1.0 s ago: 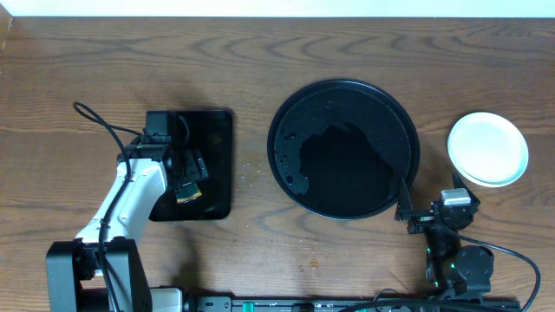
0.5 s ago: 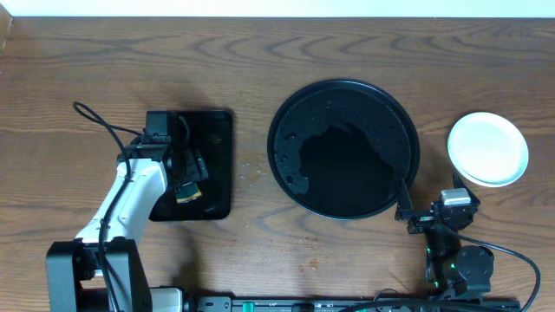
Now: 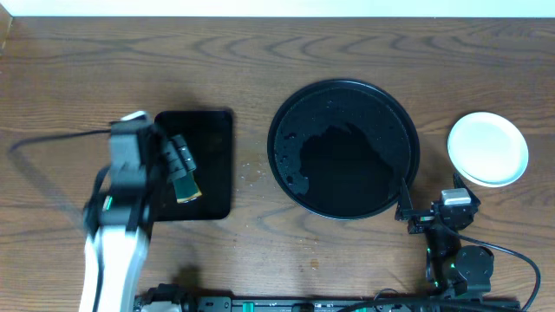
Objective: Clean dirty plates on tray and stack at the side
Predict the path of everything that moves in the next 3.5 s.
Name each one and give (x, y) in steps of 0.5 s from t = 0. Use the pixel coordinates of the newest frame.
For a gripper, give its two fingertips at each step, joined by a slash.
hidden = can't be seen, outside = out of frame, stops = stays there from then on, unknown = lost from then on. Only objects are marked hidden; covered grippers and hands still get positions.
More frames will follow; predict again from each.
robot's left gripper: (141, 160)/(179, 145) (97, 188)/(144, 172) (123, 196)/(164, 183) (124, 166)/(164, 161) (151, 179)/(187, 171) (155, 178)/(196, 177) stops

